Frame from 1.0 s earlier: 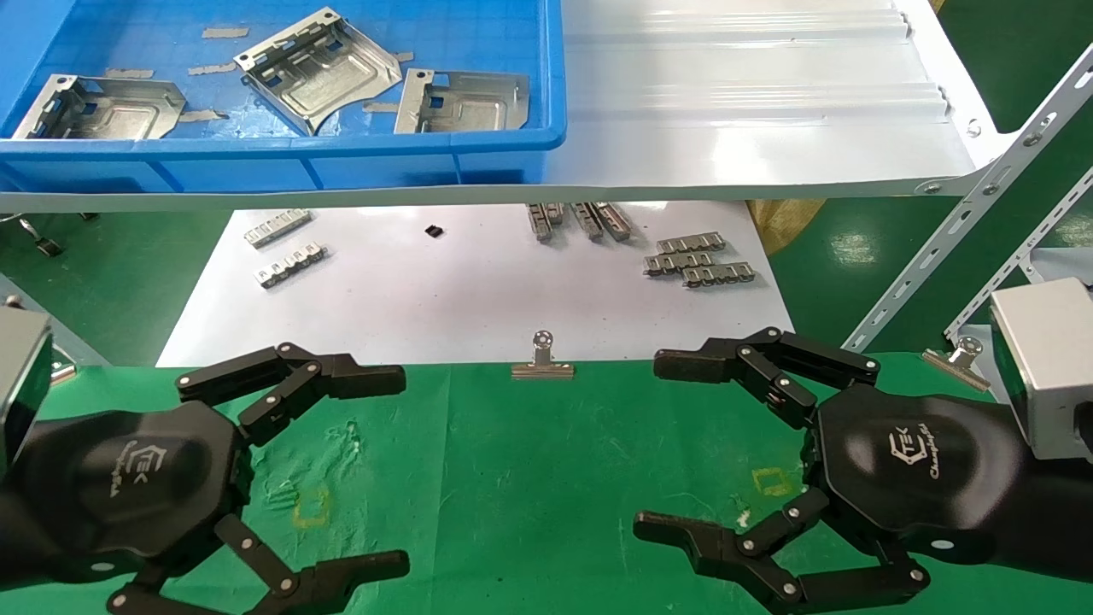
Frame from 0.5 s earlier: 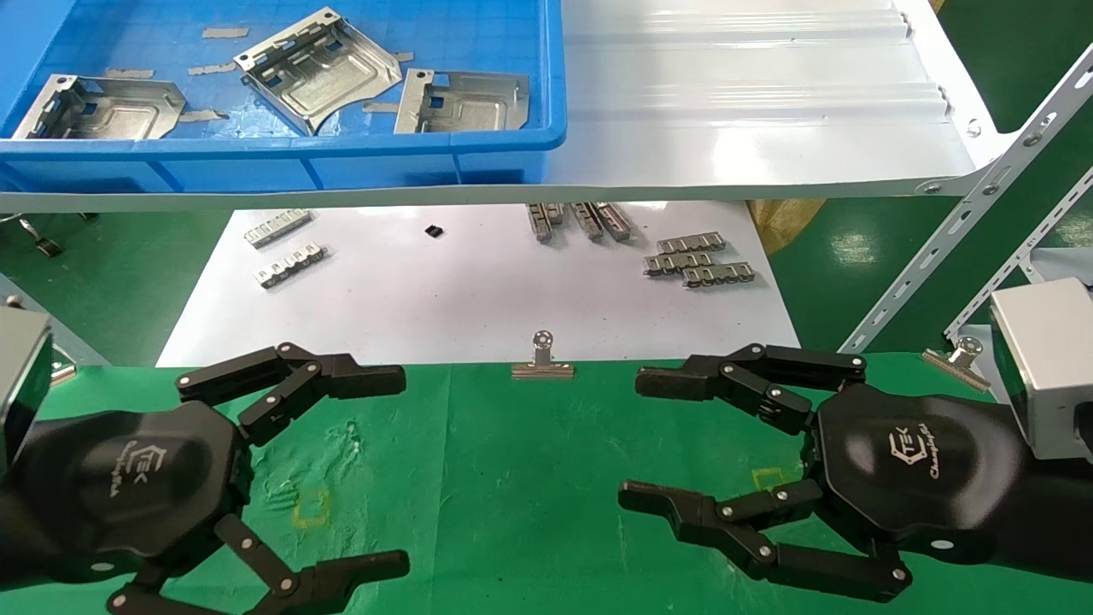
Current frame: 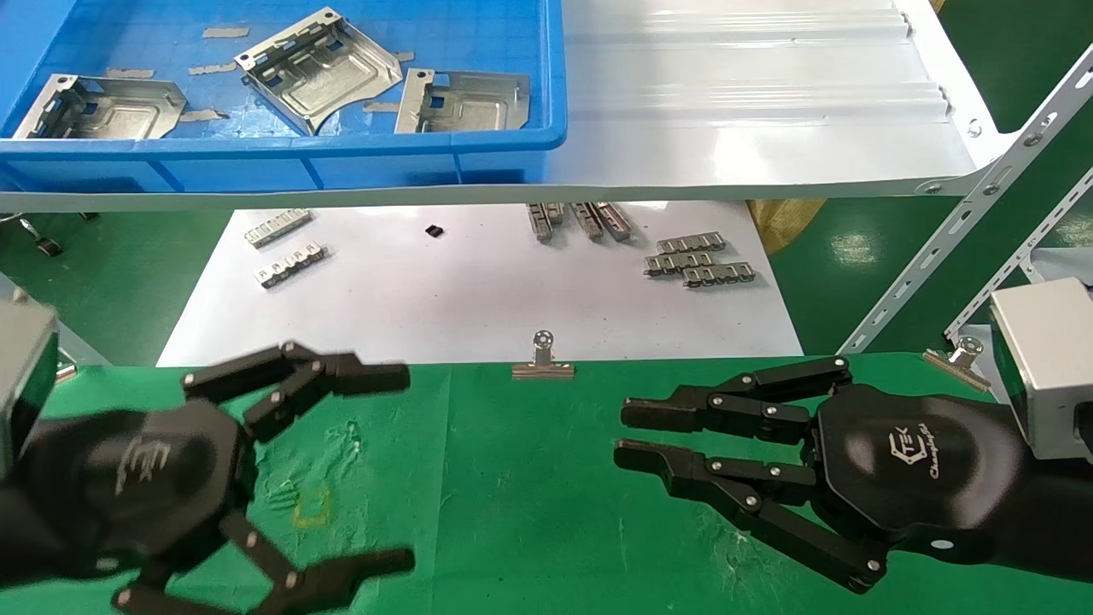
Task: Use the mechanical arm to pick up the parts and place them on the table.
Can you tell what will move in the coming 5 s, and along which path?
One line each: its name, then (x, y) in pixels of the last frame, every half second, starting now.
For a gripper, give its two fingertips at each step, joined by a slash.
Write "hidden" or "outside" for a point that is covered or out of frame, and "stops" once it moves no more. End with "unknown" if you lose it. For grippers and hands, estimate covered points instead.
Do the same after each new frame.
stamped metal bracket: (318, 70) (318, 70) (318, 70) (318, 70) (318, 70) (314, 21) (319, 173) (326, 379) (298, 459) (287, 505) (295, 501)
robot's left gripper: (392, 424)/(380, 287) outside outside (321, 31)/outside (302, 47)/(274, 25) outside outside (314, 293)/(314, 276) (274, 448)/(277, 436) (284, 459)/(287, 447) (300, 462)/(303, 432)
robot's right gripper: (620, 460)/(625, 410) (620, 440)/(621, 428) (620, 438)/(621, 430) (620, 438)/(621, 430) (620, 438)/(621, 429) (619, 446)/(622, 422) (624, 479)/(632, 395) (638, 517)/(650, 370) (647, 531)/(658, 362) stops

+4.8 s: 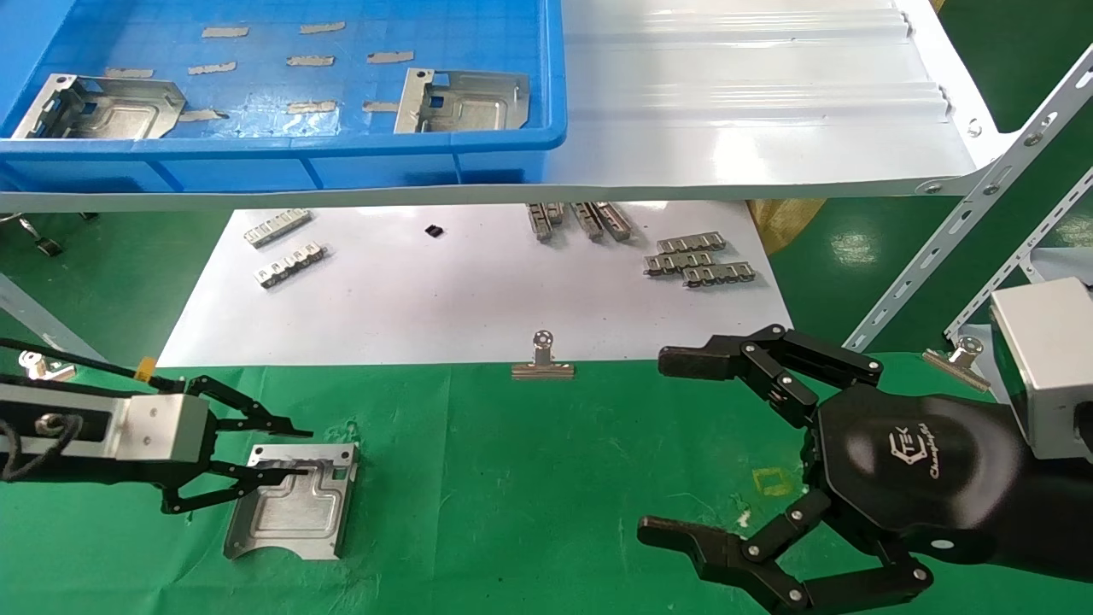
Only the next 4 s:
robot's left gripper: (294, 463)/(296, 443) (302, 468)/(305, 418) (328, 483)/(330, 400) (366, 489)/(363, 390) (388, 501)/(382, 387) (390, 535)/(387, 397) (384, 567)/(384, 408) stops

